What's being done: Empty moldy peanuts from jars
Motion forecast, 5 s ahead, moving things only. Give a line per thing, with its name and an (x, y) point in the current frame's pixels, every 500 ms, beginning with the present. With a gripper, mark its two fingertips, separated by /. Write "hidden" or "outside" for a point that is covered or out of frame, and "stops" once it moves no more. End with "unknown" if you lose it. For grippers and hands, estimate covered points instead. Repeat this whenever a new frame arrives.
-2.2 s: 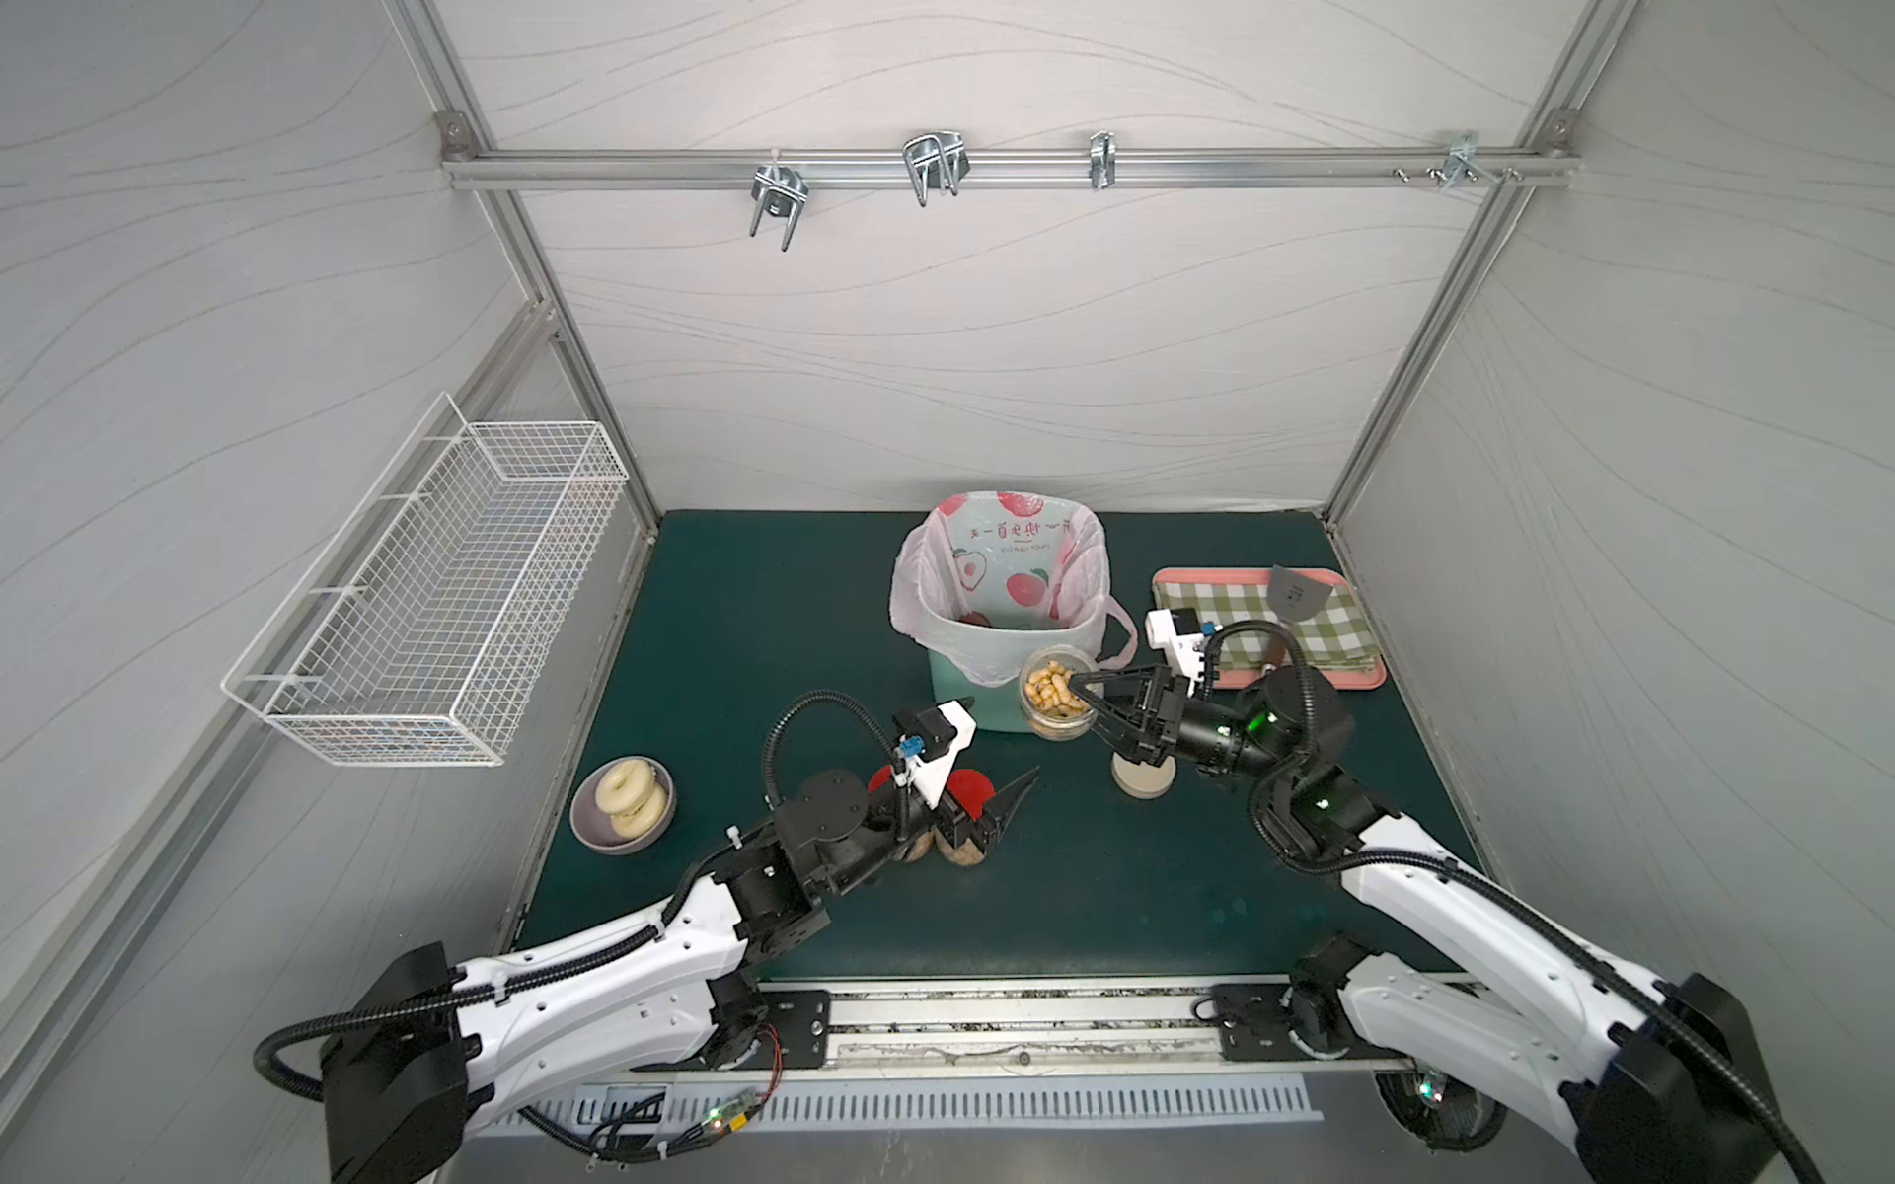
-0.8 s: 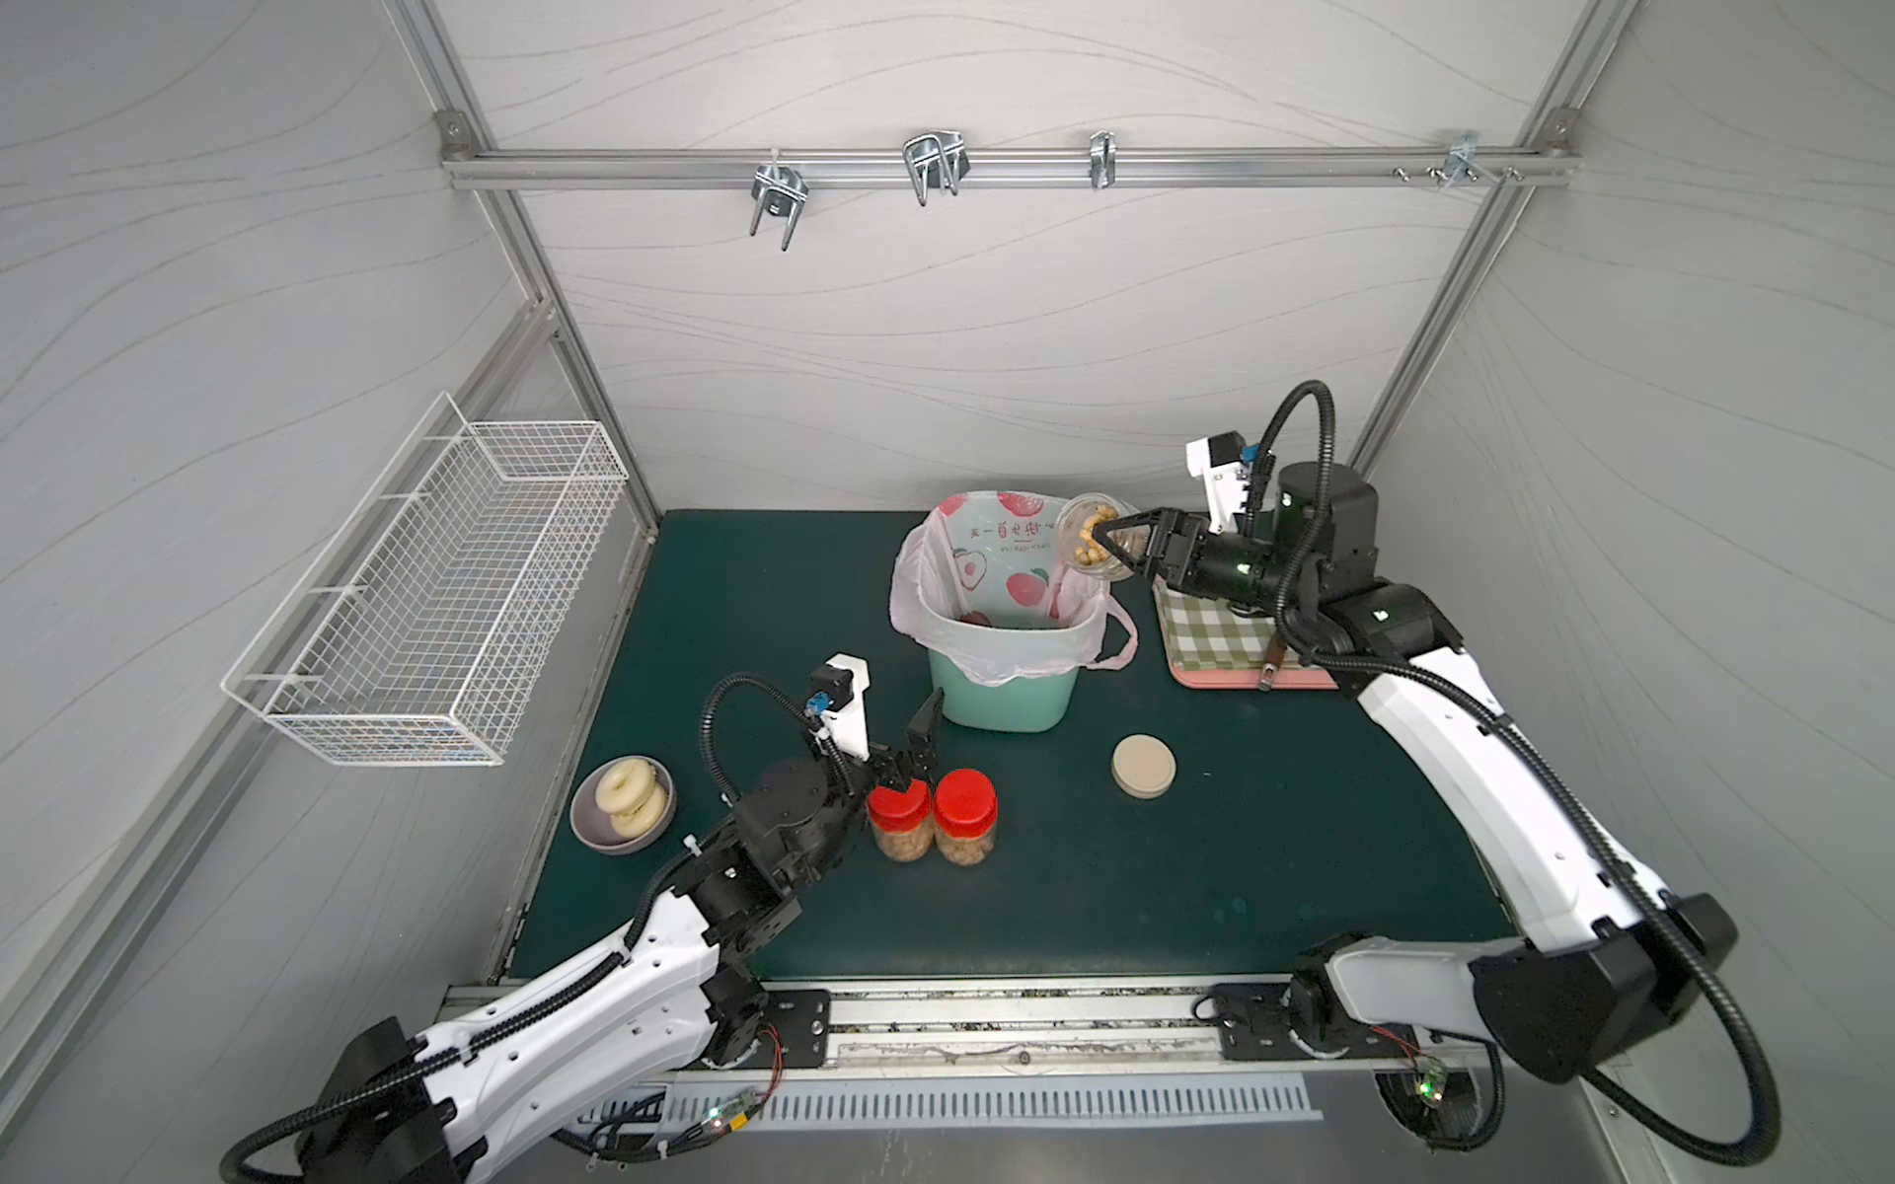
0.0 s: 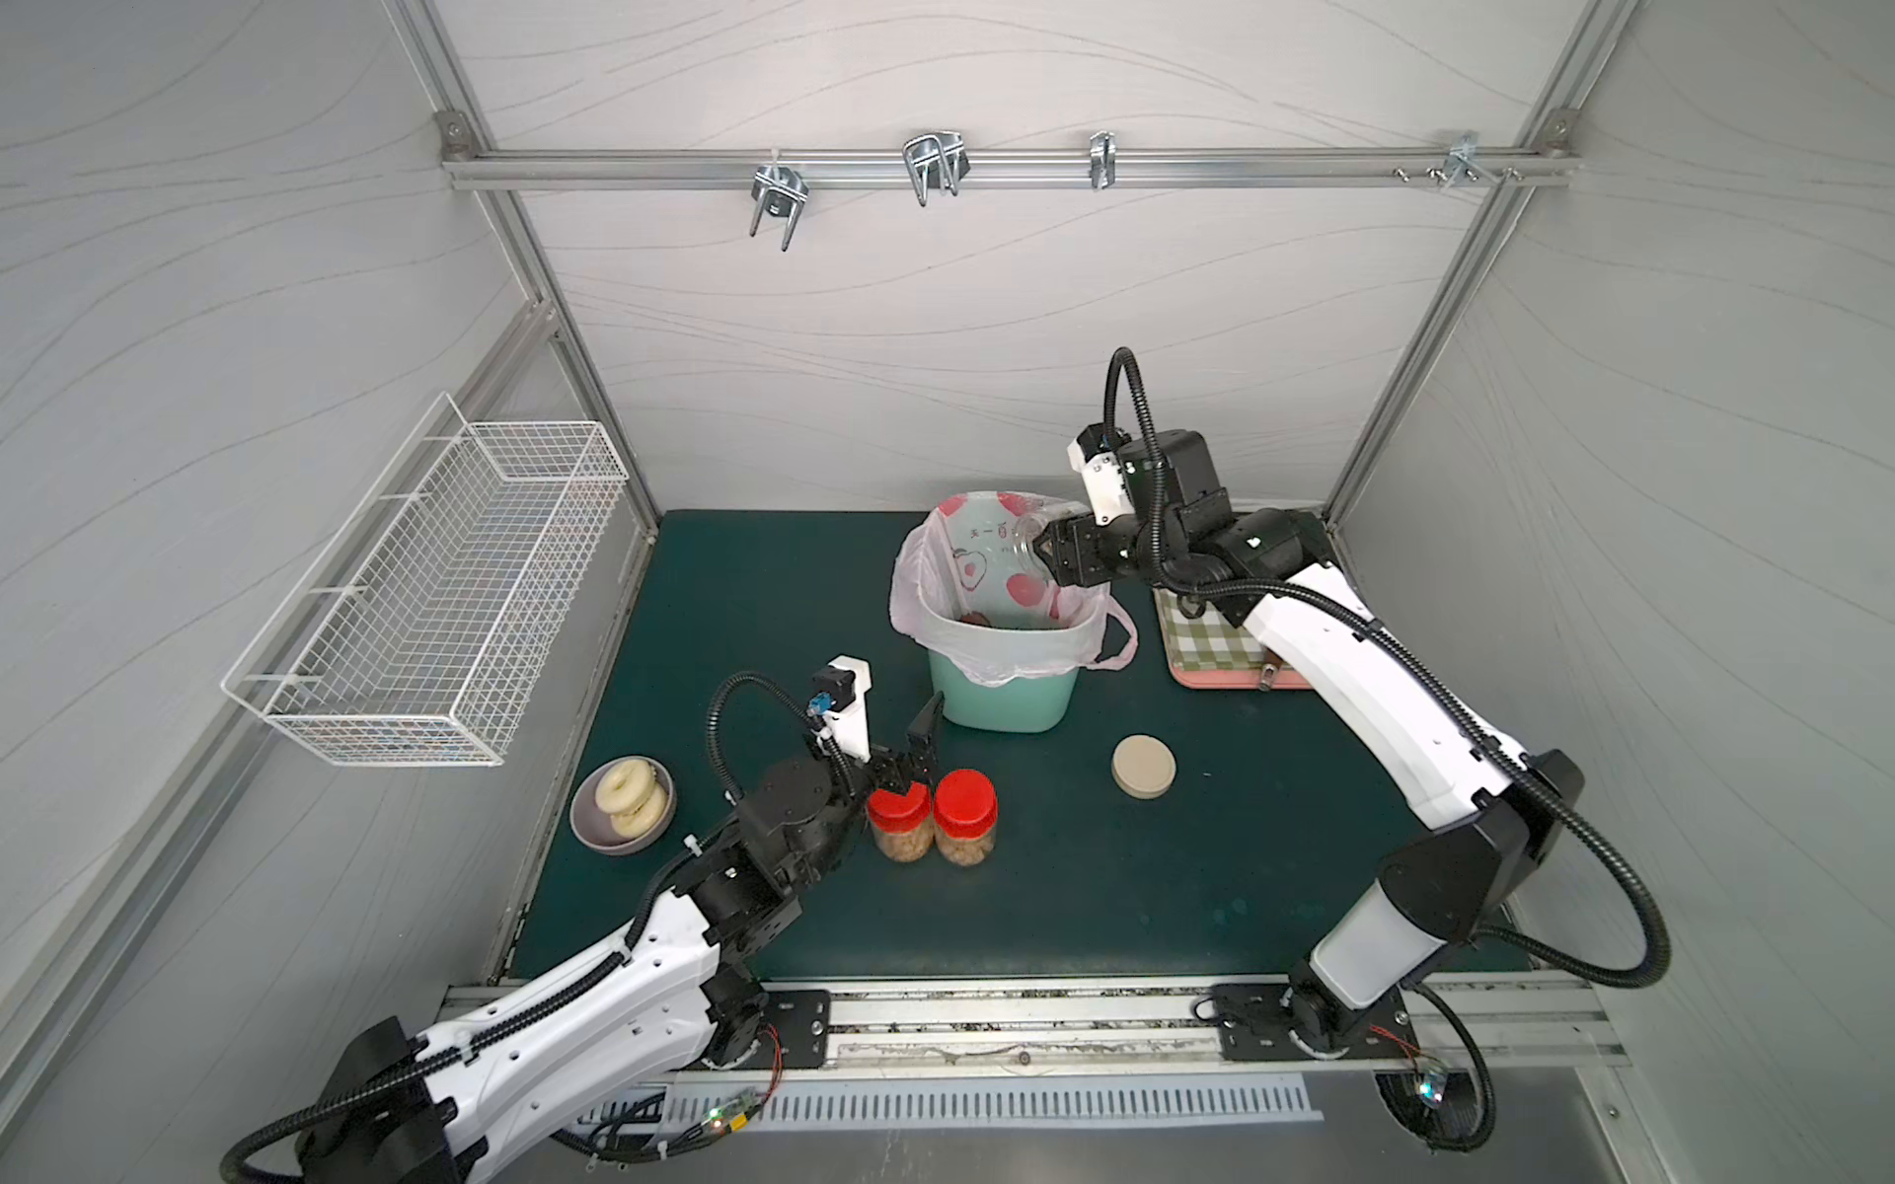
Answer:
clear lidless jar: (1045, 545) (1024, 556) (1012, 562) stops
right gripper: (1030, 545)/(1054, 527) (1007, 554)/(1030, 536) (994, 563)/(1017, 541) (984, 568)/(1007, 545) stops

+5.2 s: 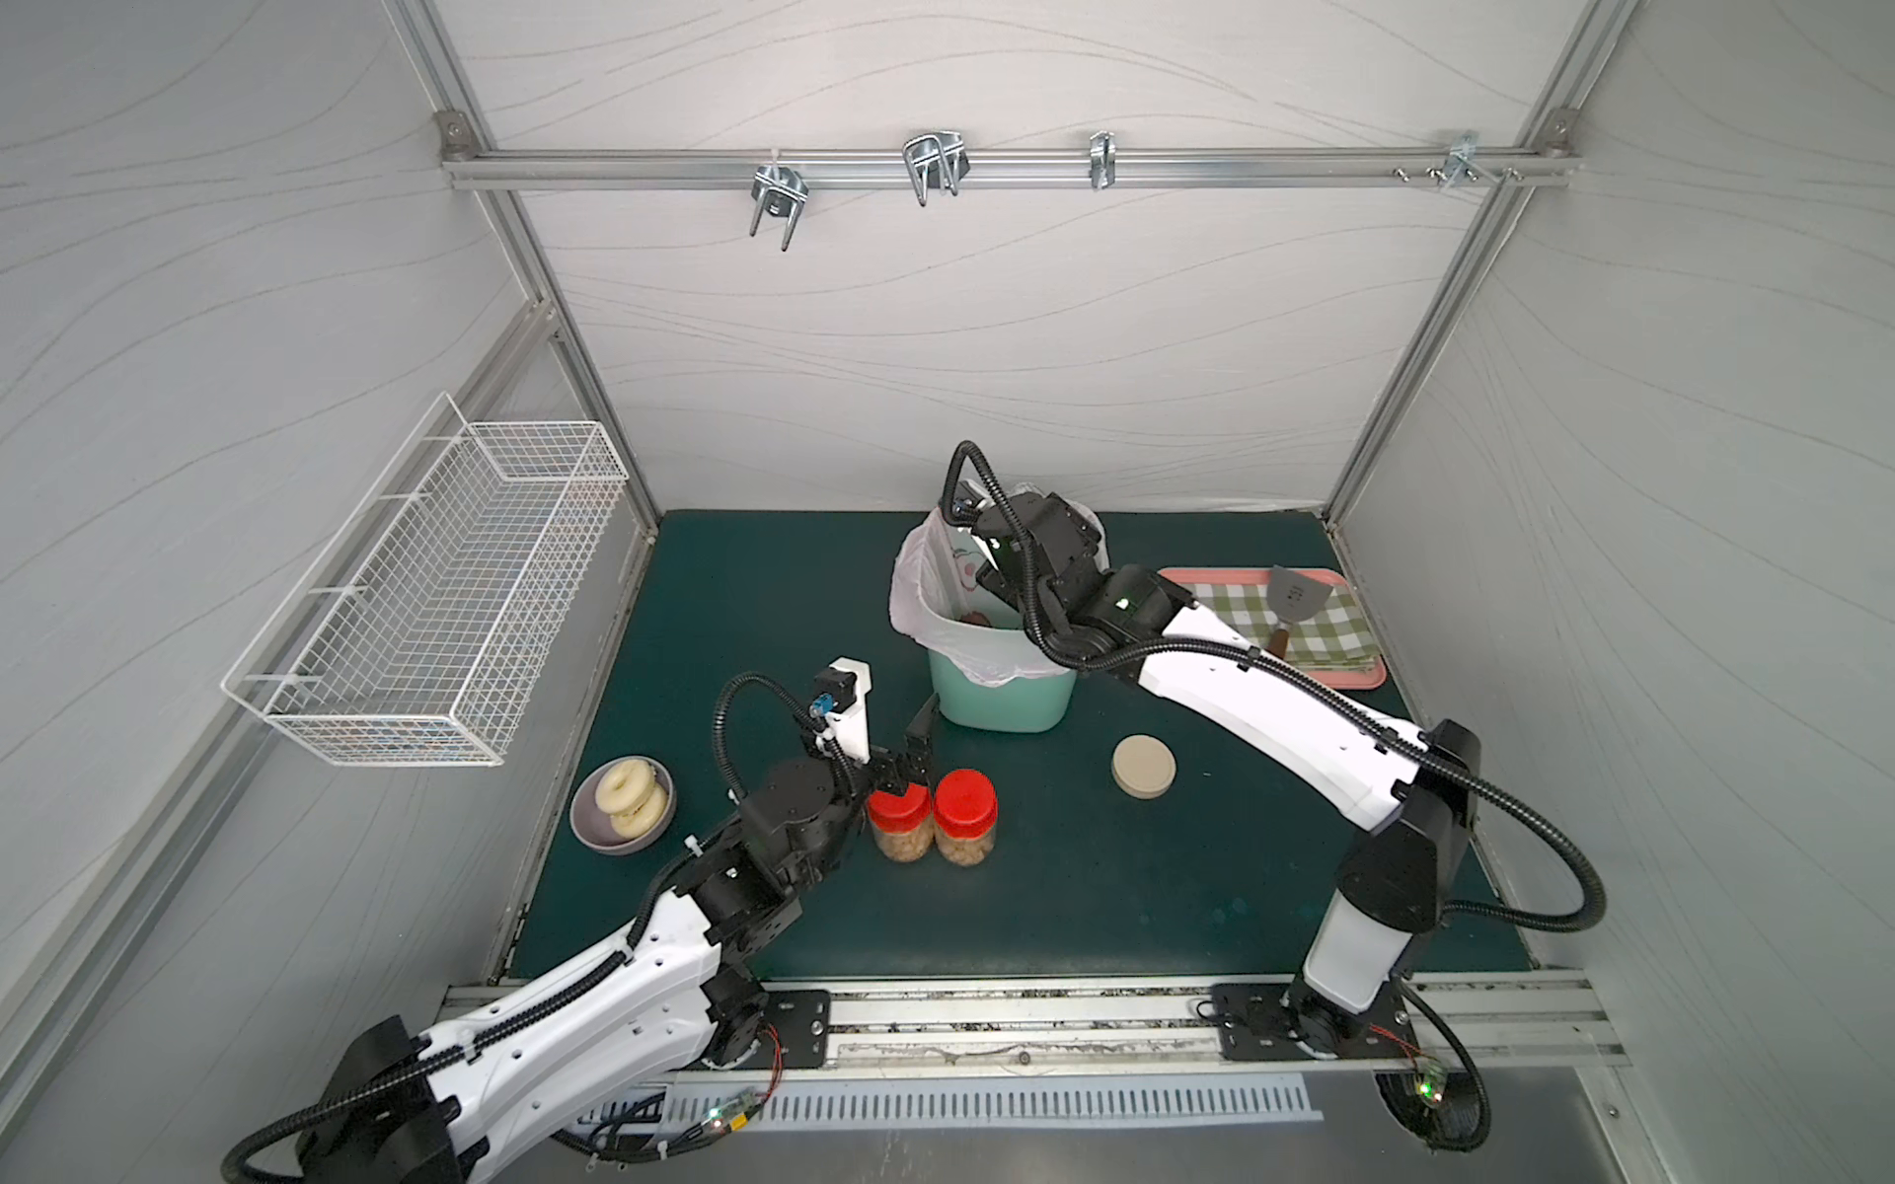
clear lidless jar: (1001, 562) hidden hidden hidden (1008, 530) (992, 522) (997, 511) (1039, 503) (1054, 518) (1113, 509) (1102, 564)
right gripper: (980, 571)/(1010, 548) (1001, 546)/(1033, 526) (1010, 533)/(1042, 517) (1010, 523)/(1039, 516) (1001, 510)/(1023, 517) (984, 504)/(1004, 513) (993, 496)/(1013, 505) (1045, 488)/(1063, 500) (1054, 515)/(1075, 515) (1102, 536)/(1122, 515) (1080, 578)/(1110, 558)

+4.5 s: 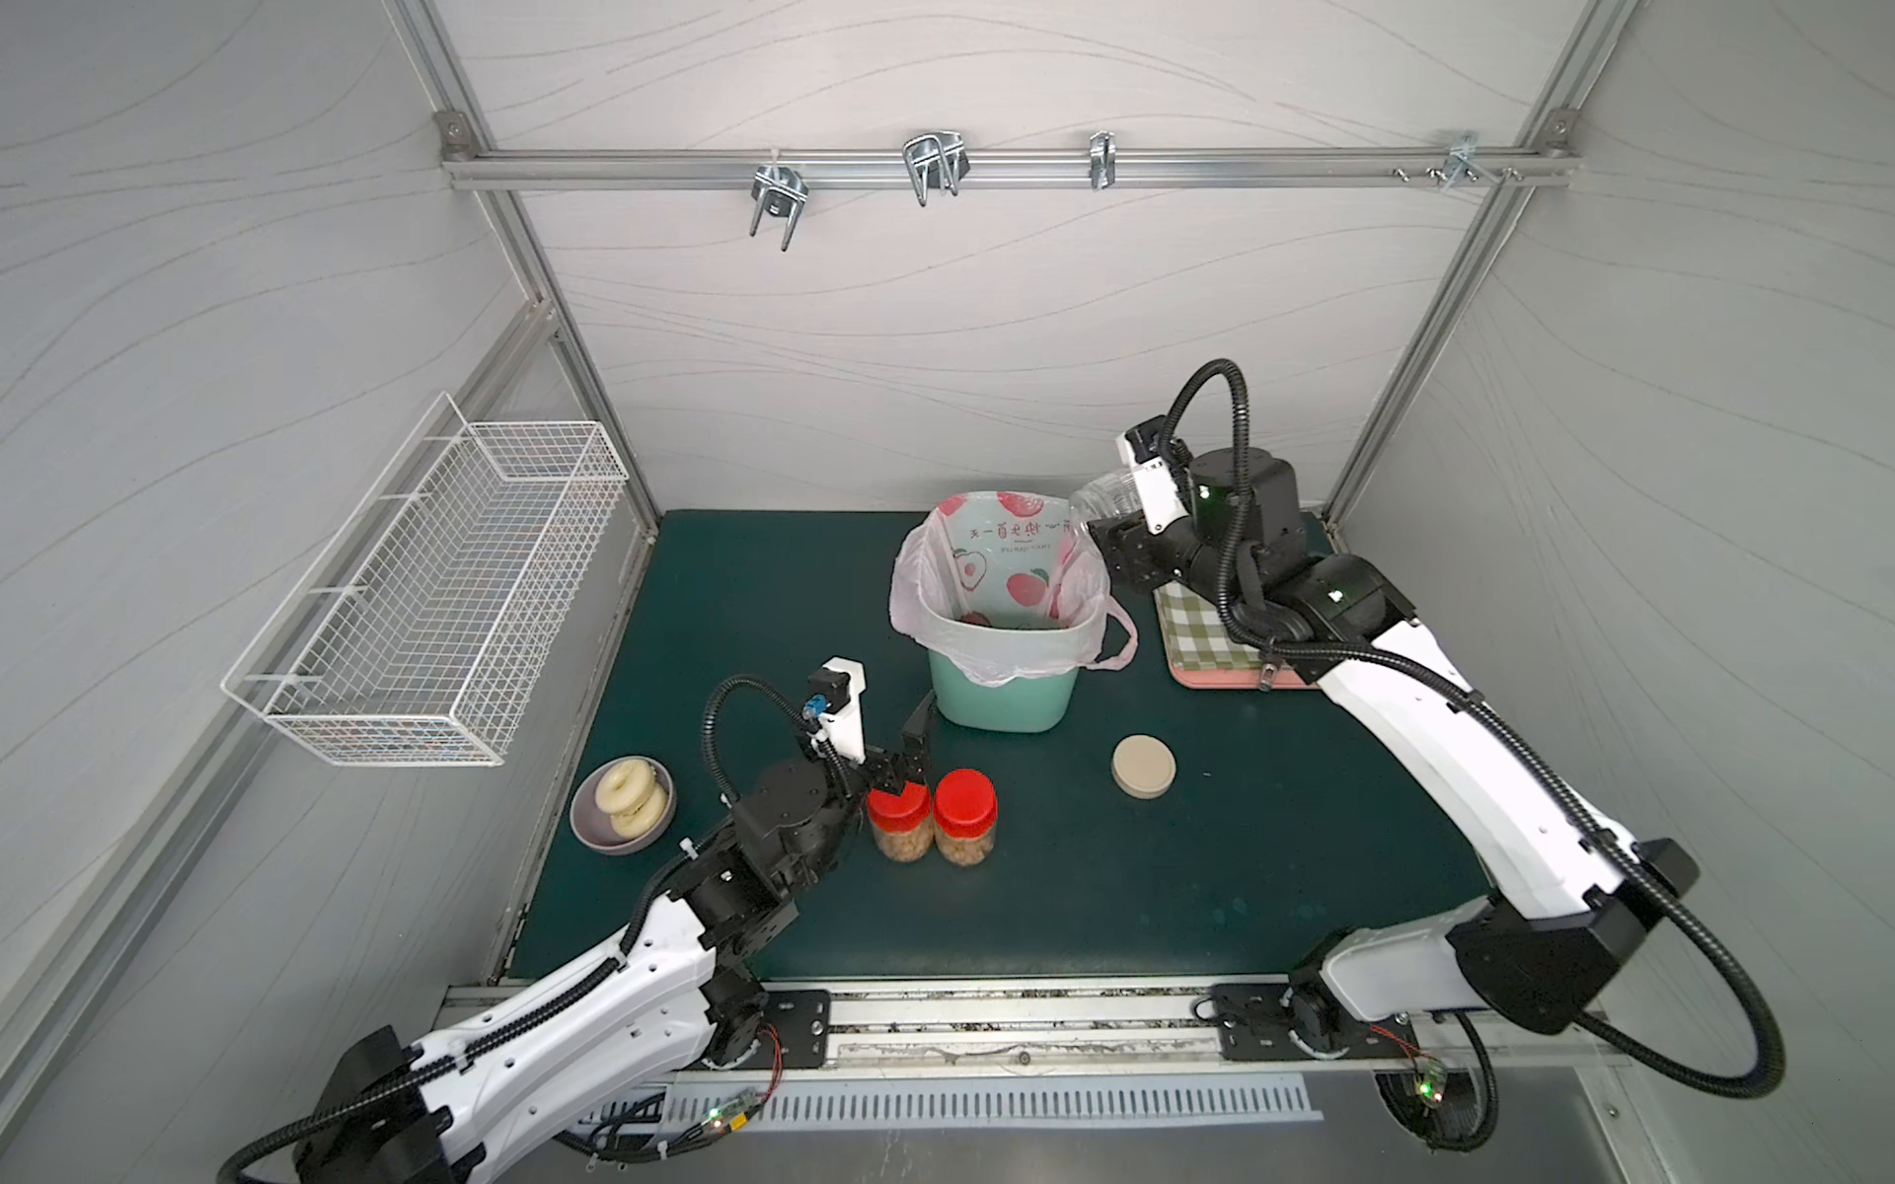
clear lidless jar: (1113, 509) (1102, 564) (1131, 607) (1144, 669) (1142, 721) (1109, 740) (1096, 738) (1087, 737) (1077, 741) (1065, 747) (1051, 756)
left gripper: (888, 696)/(933, 690) (891, 696)/(936, 690) (897, 699)/(942, 697) (928, 710)/(975, 719) (978, 710)/(1022, 731) (1023, 711)/(1054, 739) (1045, 715)/(1068, 737) (1048, 718)/(1065, 735) (1043, 722)/(1057, 736) (1034, 726)/(1046, 739) (1022, 733)/(1032, 745)
right gripper: (1102, 536)/(1122, 515) (1080, 578)/(1110, 558) (1106, 617)/(1139, 602) (1127, 680)/(1163, 666) (1126, 731)/(1166, 719) (1091, 755)/(1133, 740) (1075, 753)/(1120, 738) (1065, 750)/(1111, 735) (1070, 747)/(1118, 735) (1086, 744)/(1136, 736) (1131, 741)/(1165, 742)

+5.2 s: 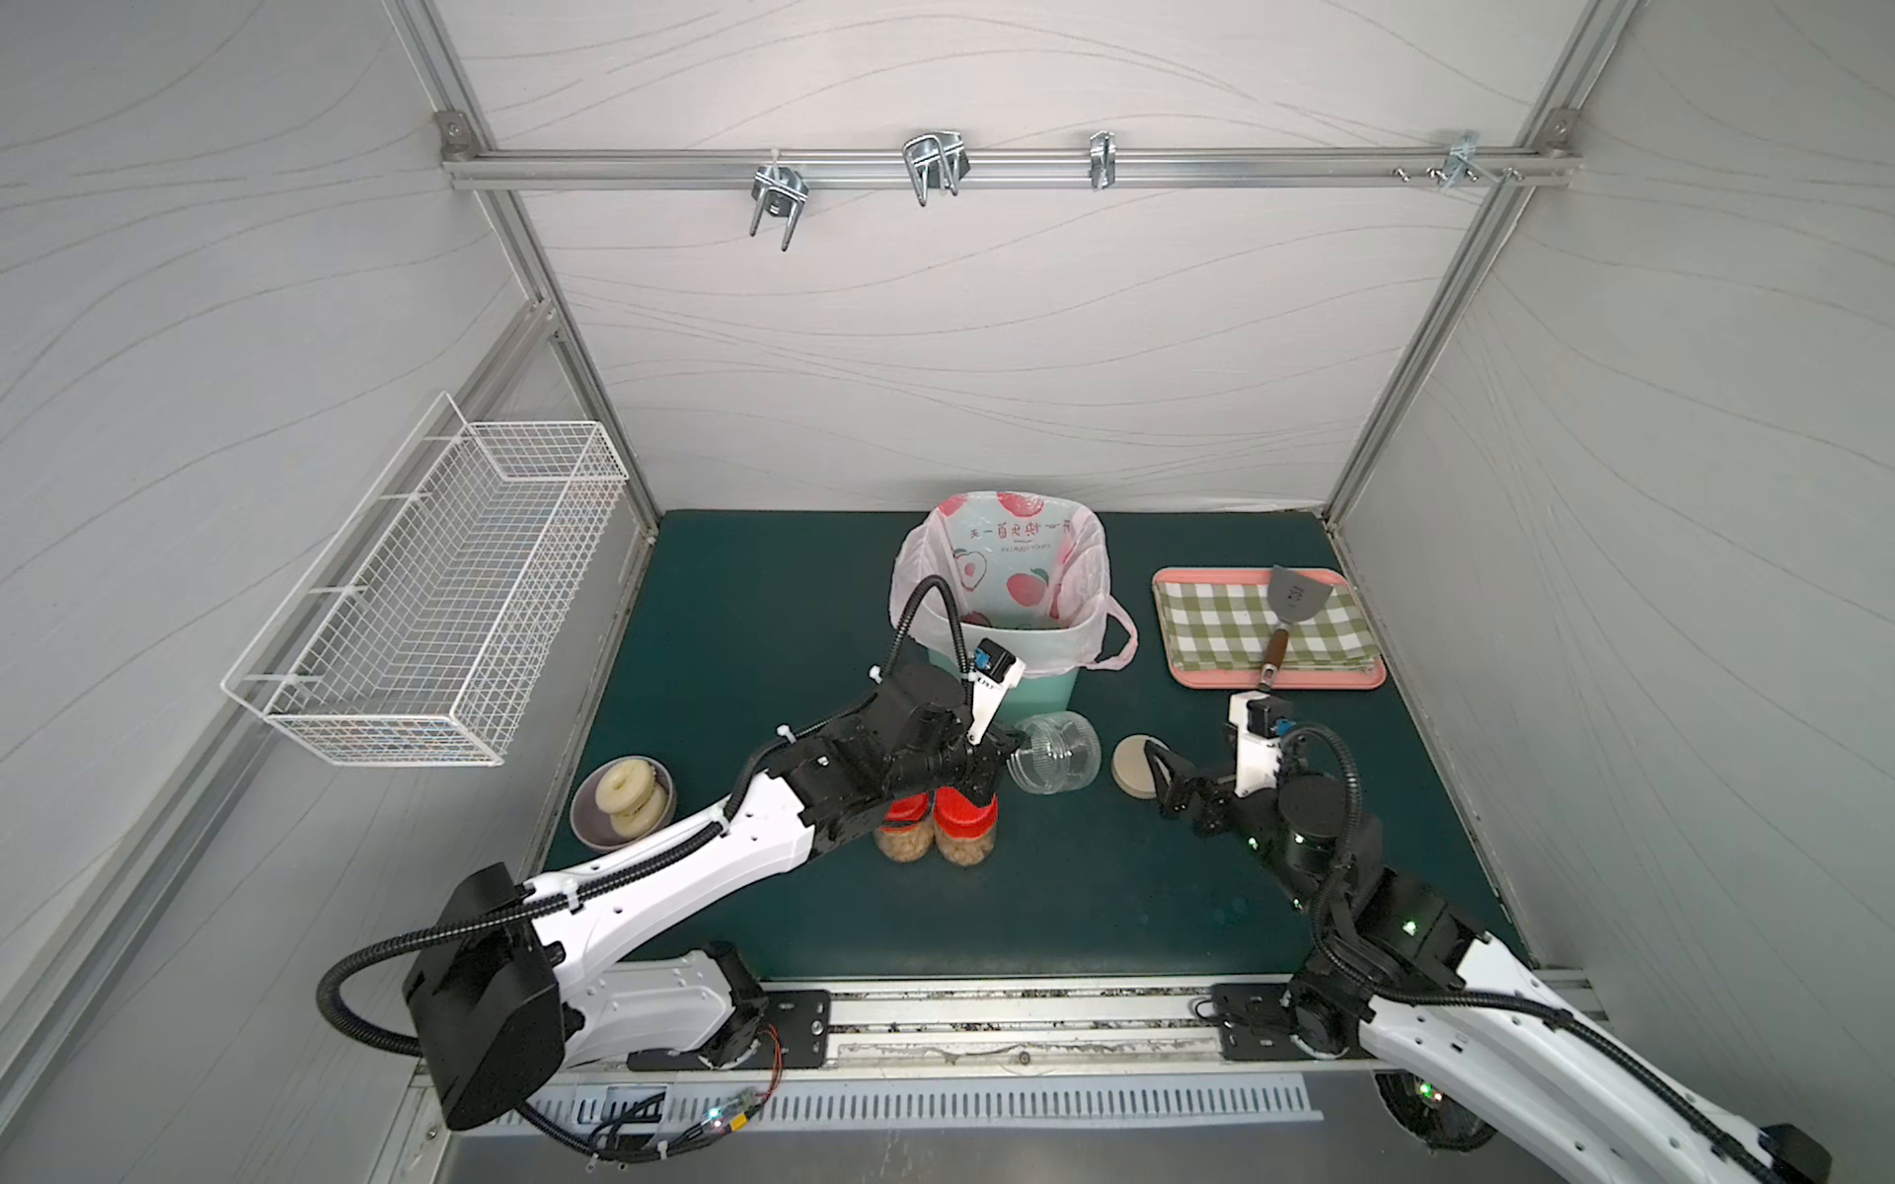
clear lidless jar: (1051, 752) (1066, 787) (1068, 786) (1062, 795) (1050, 813) stops
left gripper: (1022, 731)/(1030, 743) (1039, 755)/(1045, 767) (1050, 766)/(1047, 780) (1052, 782)/(1043, 794) (1044, 799)/(1035, 807) (1041, 807)/(1032, 816) (1049, 810)/(1032, 824) (1069, 790)/(1036, 820) (1020, 751)/(1011, 778) (885, 726)/(921, 716) (821, 722)/(854, 706)
right gripper: (1143, 743)/(1173, 752) (1140, 749)/(1170, 758) (1155, 741)/(1182, 752) (1164, 737)/(1190, 749) (1164, 737)/(1190, 749) (1164, 737)/(1190, 749) (1163, 737)/(1189, 749) (1155, 736)/(1181, 744) (1142, 729)/(1169, 732) (1119, 716)/(1146, 715) (1042, 765)/(1077, 770)

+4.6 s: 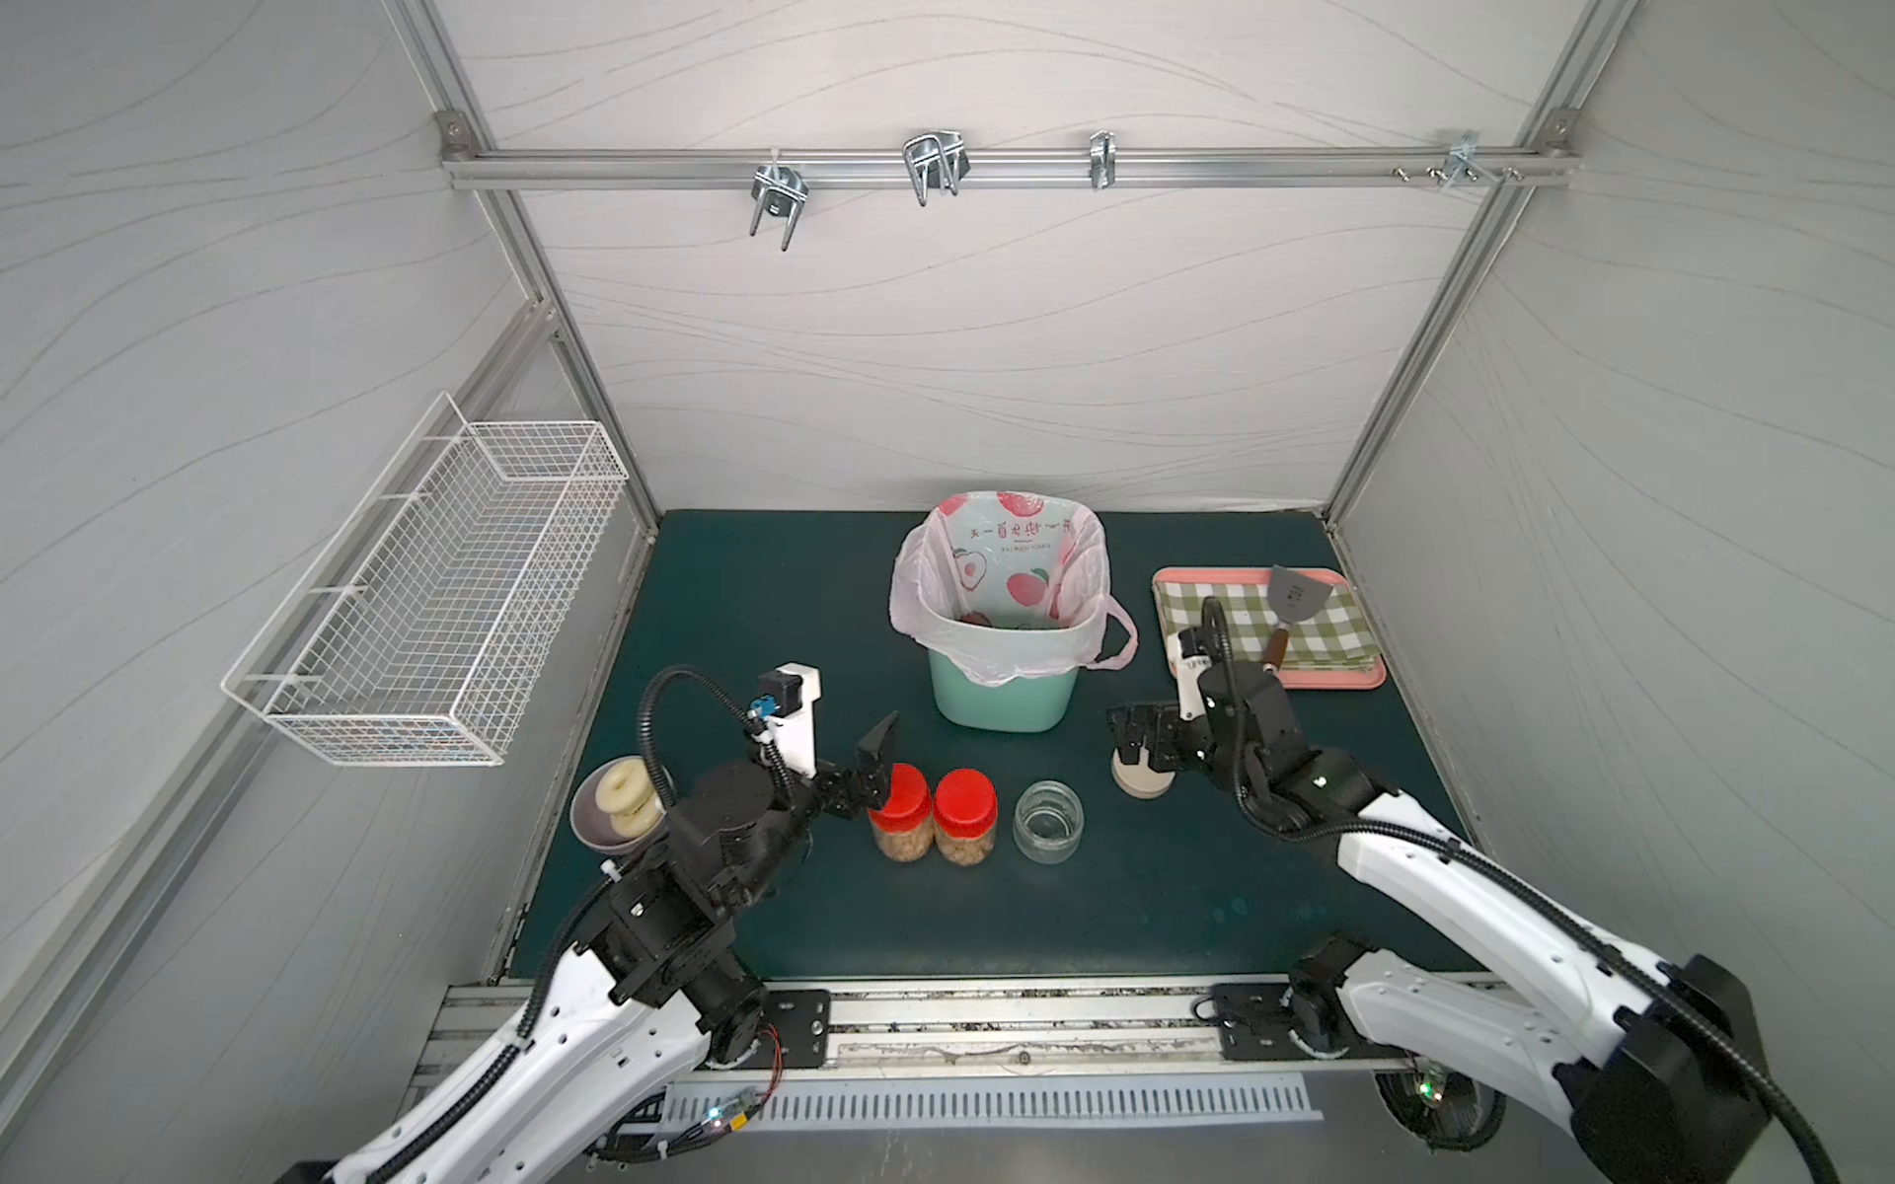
red-lidded peanut jar: (965, 817) (965, 817) (965, 817) (964, 817) (959, 815) (959, 813) (998, 805) (1036, 780) (1038, 764) (1028, 769) (1010, 781)
left gripper: (862, 725)/(897, 710) (811, 721)/(843, 704) (788, 720)/(817, 703) (788, 722)/(817, 704) (788, 722)/(817, 704) (792, 722)/(822, 705) (811, 719)/(850, 707) (860, 722)/(919, 746) (926, 763)/(983, 792) (980, 789)/(1033, 830) (992, 790)/(1045, 835)
right gripper: (1110, 713)/(1137, 710) (1025, 778)/(1062, 785) (966, 820)/(1010, 839) (934, 837)/(981, 866) (927, 831)/(970, 861) (930, 825)/(968, 851) (977, 805)/(1013, 835) (1028, 767)/(1063, 799) (1035, 765)/(1069, 755) (1028, 785)/(1062, 741) (1010, 805)/(1048, 752)

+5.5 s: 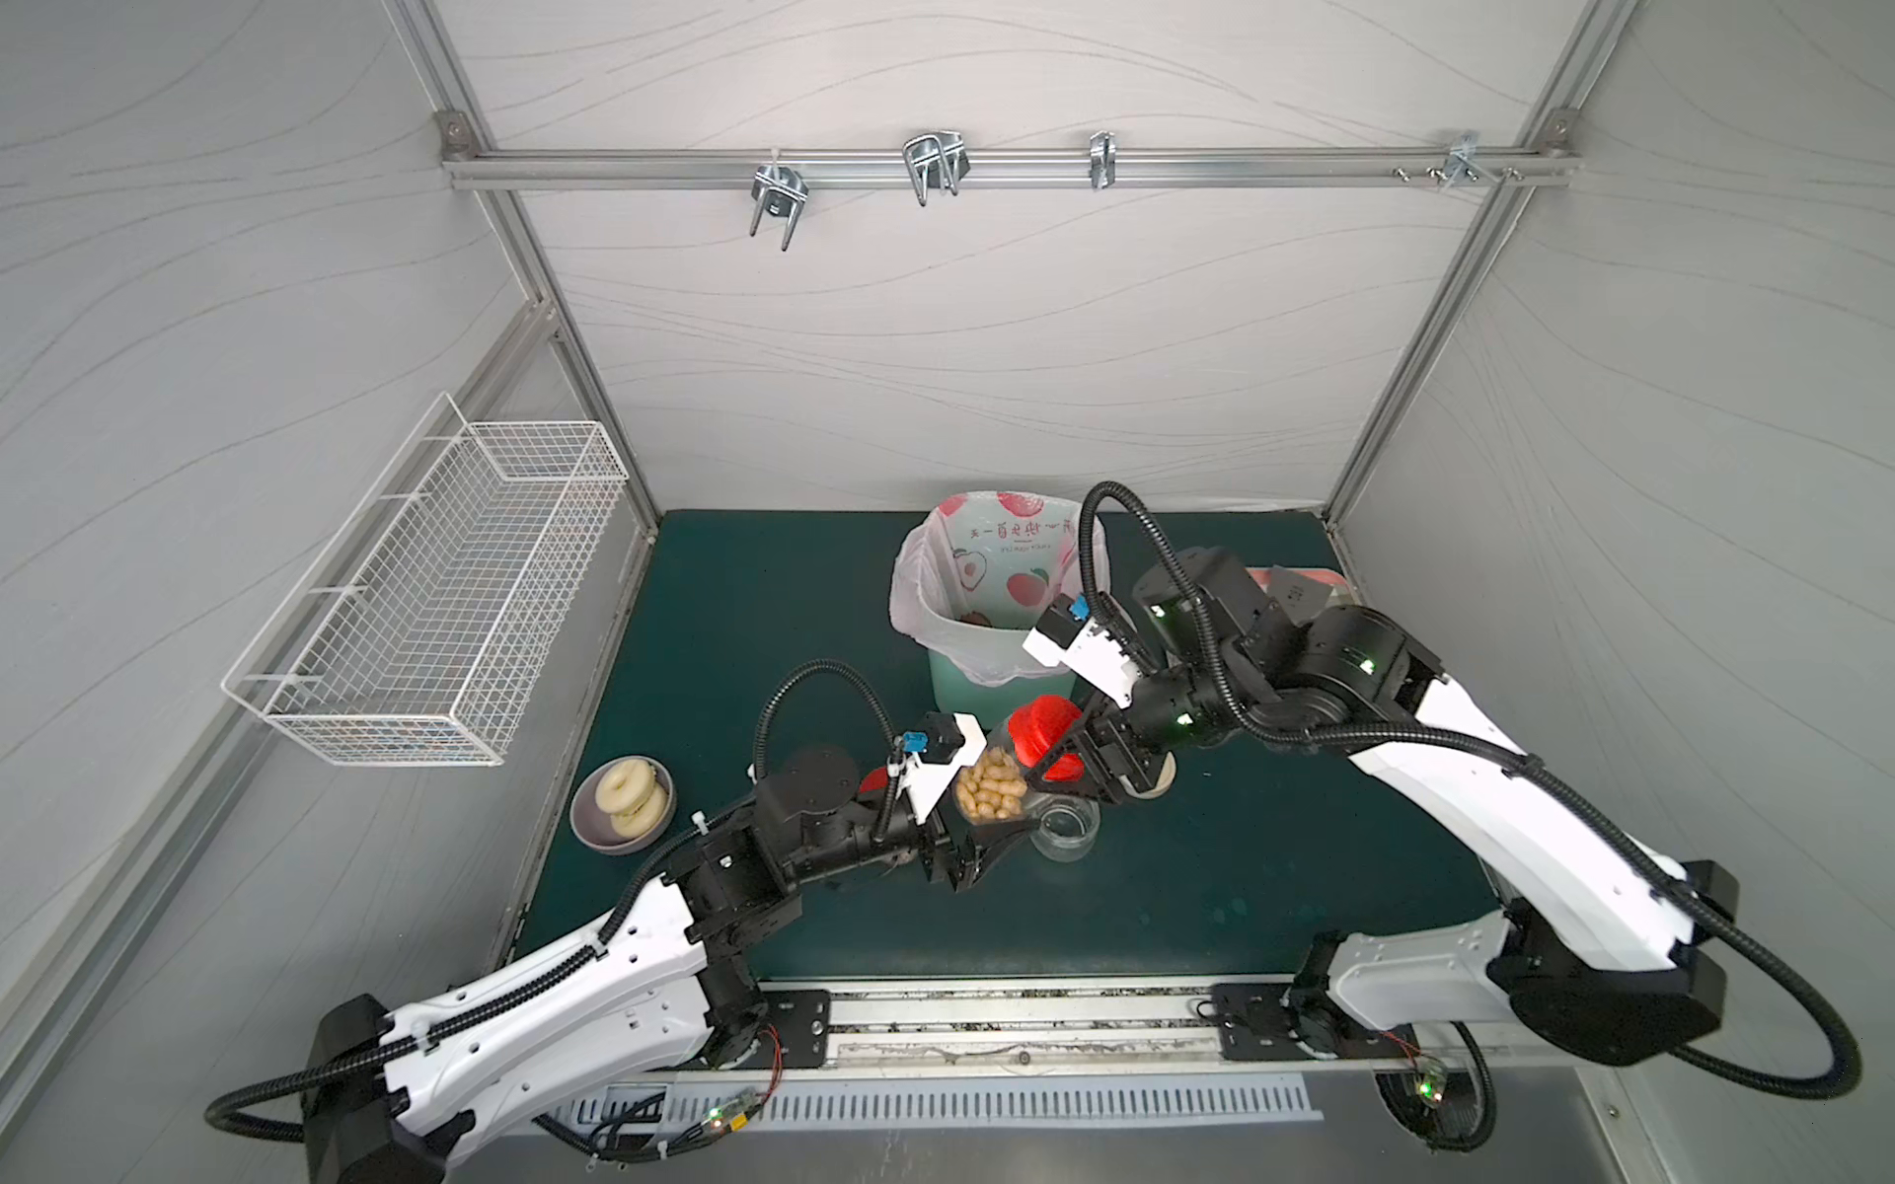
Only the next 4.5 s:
red-lidded peanut jar: (1019, 761) (1009, 767) (1007, 767) (996, 756) (985, 745) (970, 738) stops
left gripper: (986, 781)/(1039, 823) (986, 784)/(1042, 826) (983, 784)/(1036, 829) (972, 776)/(1031, 818) (961, 768)/(1026, 807) (947, 763)/(1013, 796) stops
right gripper: (1027, 778)/(1066, 728) (1015, 788)/(1054, 734) (1007, 790)/(1048, 734) (1013, 793)/(1051, 730) (1020, 796)/(1054, 726) (981, 763)/(1022, 697) (931, 722)/(982, 661) (909, 694)/(962, 640) stops

